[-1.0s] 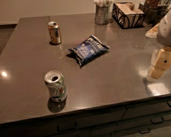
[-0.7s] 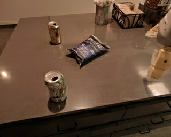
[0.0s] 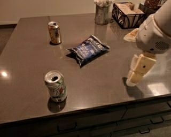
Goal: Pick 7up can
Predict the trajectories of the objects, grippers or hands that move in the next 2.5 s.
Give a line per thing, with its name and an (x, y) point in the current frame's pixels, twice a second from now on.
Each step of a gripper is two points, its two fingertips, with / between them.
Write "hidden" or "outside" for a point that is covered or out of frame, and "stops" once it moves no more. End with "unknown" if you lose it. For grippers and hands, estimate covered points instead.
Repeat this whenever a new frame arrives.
robot gripper: (124, 39)/(130, 84) (95, 47)/(101, 93) (71, 56)/(76, 101) (58, 61)/(62, 107) (50, 68)/(52, 102) (46, 74)/(46, 96)

